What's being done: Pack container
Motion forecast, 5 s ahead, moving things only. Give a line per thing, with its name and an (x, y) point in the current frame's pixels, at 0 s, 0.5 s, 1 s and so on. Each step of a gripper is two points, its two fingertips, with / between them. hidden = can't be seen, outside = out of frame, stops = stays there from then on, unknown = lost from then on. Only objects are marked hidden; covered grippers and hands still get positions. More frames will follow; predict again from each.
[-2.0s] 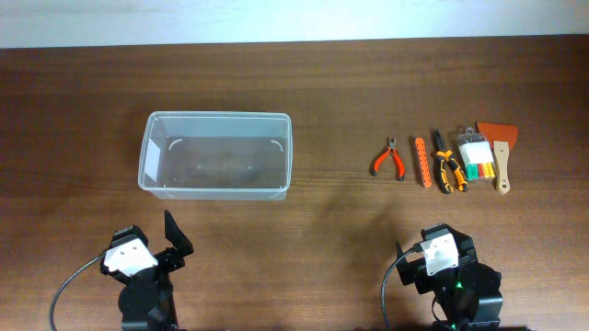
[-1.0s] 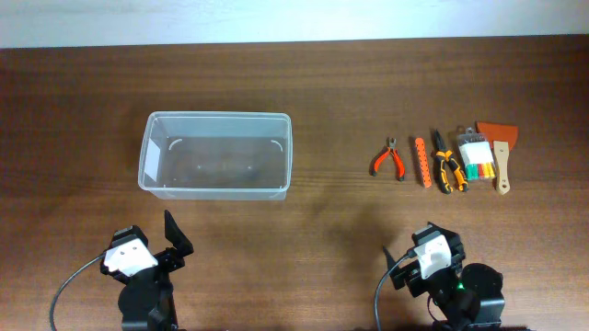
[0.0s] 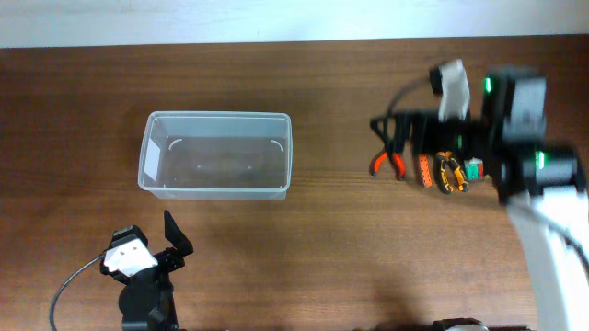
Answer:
clear plastic container: (216, 155) (216, 155) (216, 155) (218, 157) (223, 160) (244, 158) (275, 154) (294, 152) stops
robot's right gripper: (374, 125)/(412, 120) (295, 115)/(340, 108) (289, 139)/(324, 139) (285, 149)/(309, 148) (290, 153)/(300, 153) (318, 159)/(318, 159) (366, 154)/(366, 154) (363, 158)/(375, 157) (351, 134)/(371, 131) (365, 151)/(365, 151) (348, 124)/(348, 124)

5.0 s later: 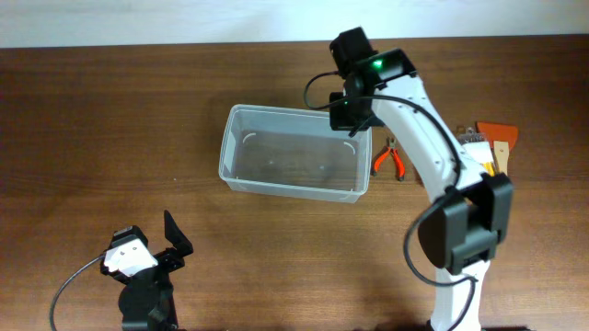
robot's right gripper: (348, 124)/(348, 124) (353, 127)/(353, 127) (357, 133)/(357, 133) (509, 71)/(515, 72) (519, 137)/(547, 147) (496, 142)/(526, 153) (492, 150)/(519, 158) (490, 153)/(516, 159) (493, 154)/(510, 158) (484, 150)/(496, 152) (485, 151)/(496, 153)

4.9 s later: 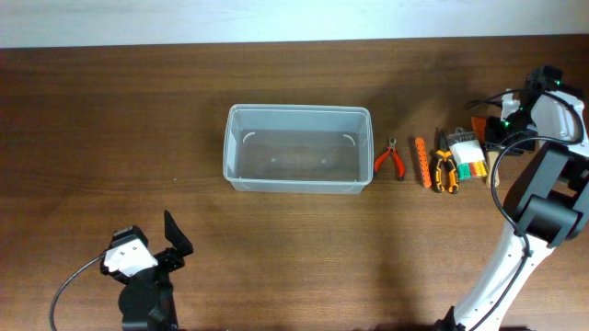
orange scraper with wooden handle: (492, 148) (486, 118) (419, 84) (349, 115) (308, 137) (312, 143) (316, 149) stops
clear pack of coloured screwdrivers: (467, 154) (467, 154) (467, 154) (467, 154) (467, 154) (467, 154) (467, 154) (467, 153) (467, 153) (464, 143) (445, 87)
robot's right gripper: (485, 150)/(495, 152) (493, 120)/(503, 123) (396, 78)/(406, 76) (297, 122)/(301, 112) (310, 140)/(311, 130) (310, 119)/(317, 97) (438, 68)/(472, 65) (454, 137)/(486, 140) (453, 153)/(478, 154) (456, 155)/(477, 157) (437, 81)/(460, 80)

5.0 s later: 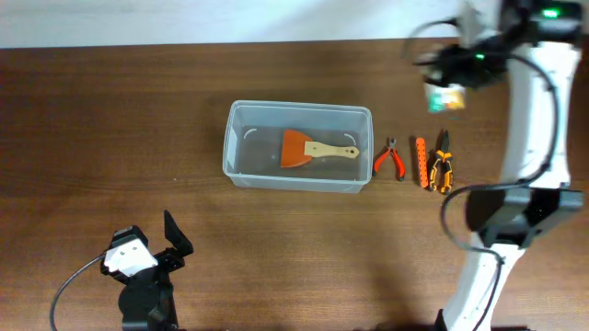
clear pack of coloured screwdrivers: (445, 87) (333, 109) (266, 128) (259, 141) (250, 151) stops
robot's right gripper: (437, 81)/(460, 80) (279, 117)/(292, 97) (251, 127)/(270, 119) (241, 146)/(262, 144) (232, 150)/(260, 147) (277, 97)/(303, 95) (456, 82)/(485, 88) (439, 146)/(463, 150) (445, 156)/(467, 160) (450, 160)/(472, 163) (443, 174)/(464, 177)

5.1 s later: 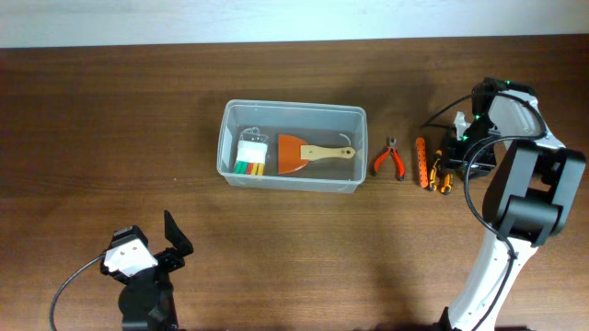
yellow and black long-nose pliers: (442, 164) (444, 164) (445, 162) (443, 113) (390, 110) (301, 138) (300, 149) stops
orange bit holder strip: (421, 163) (421, 163) (421, 163) (421, 163) hidden hidden (421, 163) (421, 163) (421, 163) (421, 163) (404, 146)
robot's right gripper: (442, 176)/(462, 179) (448, 176)/(457, 177) (451, 176)/(454, 176) (458, 138)/(460, 138) (364, 108)/(366, 106) (312, 133)/(312, 130) (307, 142)/(307, 128) (336, 96)/(352, 77) (450, 97)/(472, 99) (417, 147)/(439, 149) (413, 160)/(425, 161)

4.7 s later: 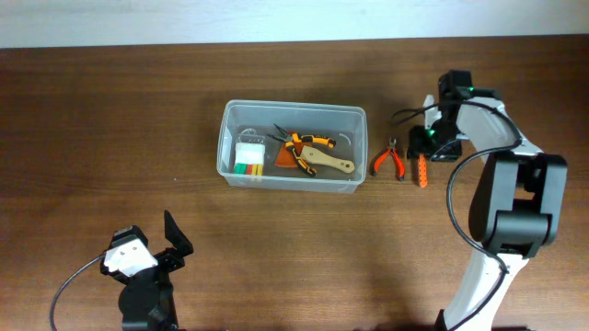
orange bit holder strip: (421, 163) (393, 135) (364, 108) (335, 80) (321, 133) (306, 186) stops
small red-handled cutters: (388, 160) (388, 160) (388, 160) (388, 160) hidden hidden (388, 160) (388, 160) (388, 160) (388, 158) (355, 117)
robot's right gripper: (410, 158)/(430, 159) (415, 161)/(422, 161) (425, 147)/(427, 147) (327, 78)/(329, 76) (305, 168)/(305, 165) (303, 158)/(307, 142) (443, 49)/(464, 46) (405, 155)/(419, 156) (393, 168)/(404, 168) (397, 169)/(402, 169) (412, 92)/(413, 92)

